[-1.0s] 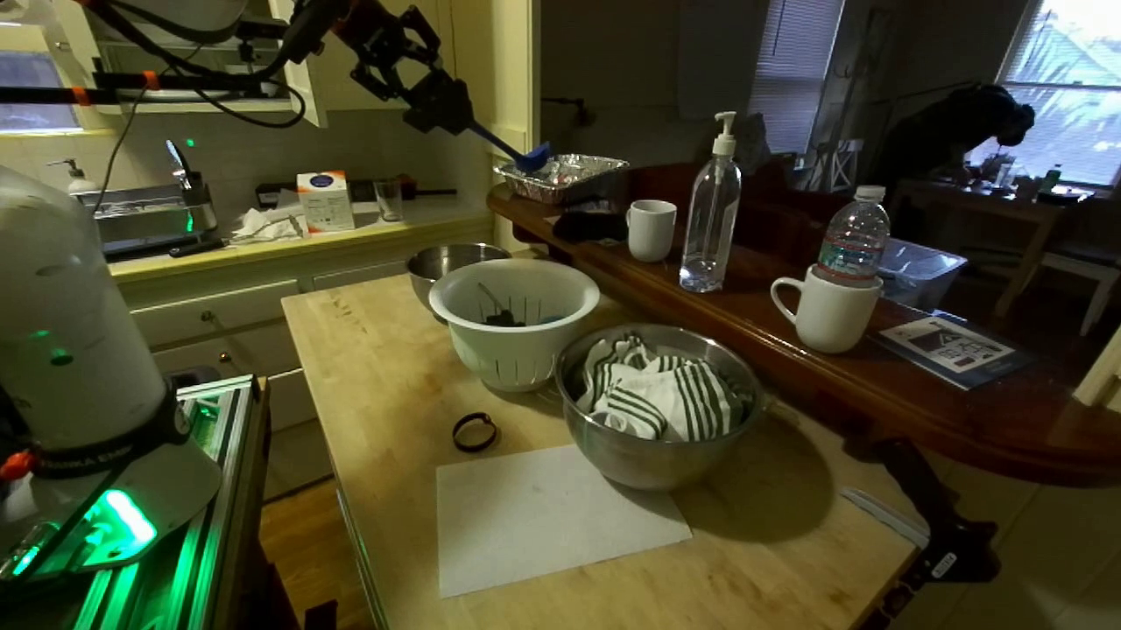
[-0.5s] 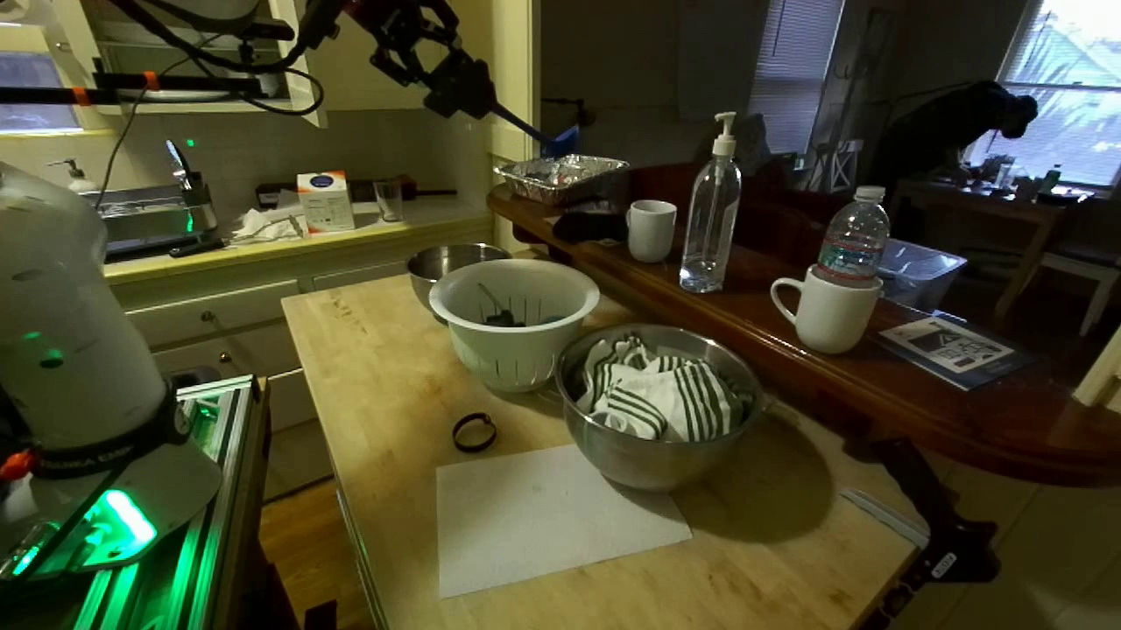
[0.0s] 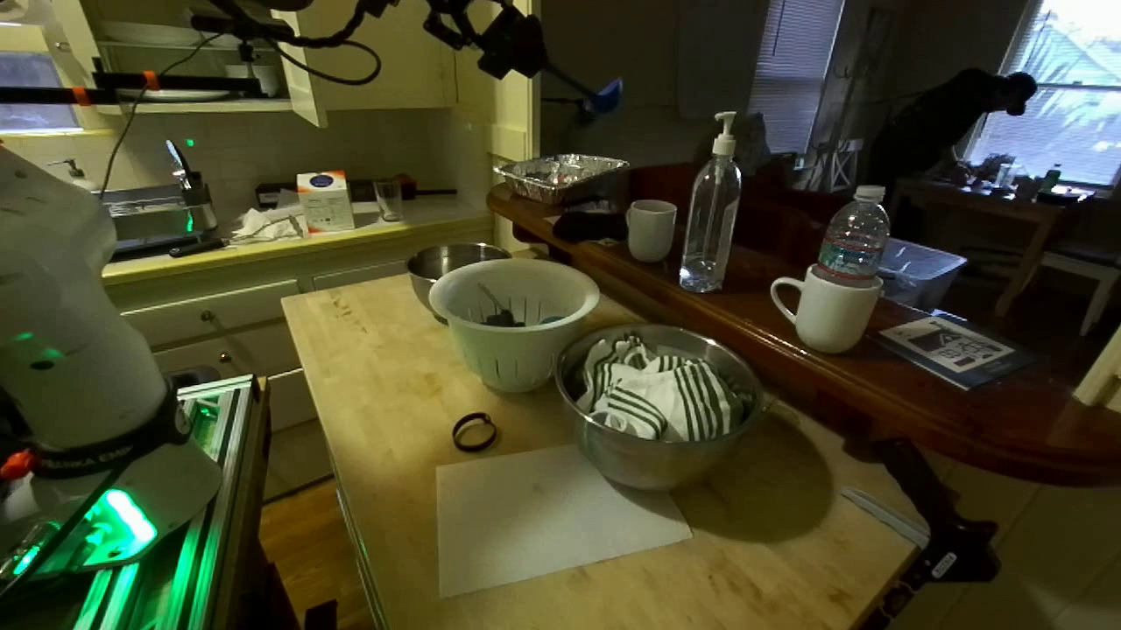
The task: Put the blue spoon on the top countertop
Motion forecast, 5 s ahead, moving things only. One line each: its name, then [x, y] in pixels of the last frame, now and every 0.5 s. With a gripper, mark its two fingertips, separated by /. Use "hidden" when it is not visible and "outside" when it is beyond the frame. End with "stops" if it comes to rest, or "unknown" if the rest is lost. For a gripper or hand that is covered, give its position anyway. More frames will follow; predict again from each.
blue spoon: [587, 91] [607, 89] [628, 86] [625, 125] [619, 169] [612, 188] [596, 189] [595, 189] [606, 190] stops
gripper: [523, 22]/[498, 53] [549, 16]/[524, 47] [569, 25]/[543, 53] [596, 80]/[569, 97] [592, 116]/[565, 127] [599, 129]/[572, 138] [577, 145]/[548, 147] [598, 157]/[569, 157] [599, 168]/[570, 169] [602, 187]/[573, 186] [602, 199]/[573, 196]

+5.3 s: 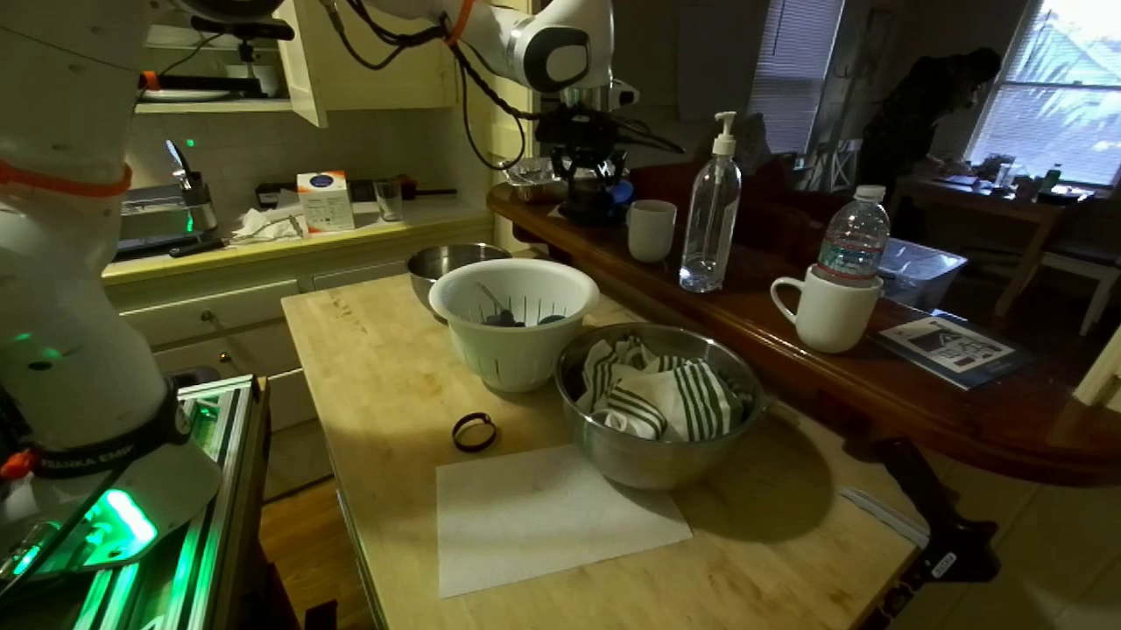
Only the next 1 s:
gripper: [603, 202]/[574, 198] [612, 201]/[581, 198] [618, 174]/[576, 172]

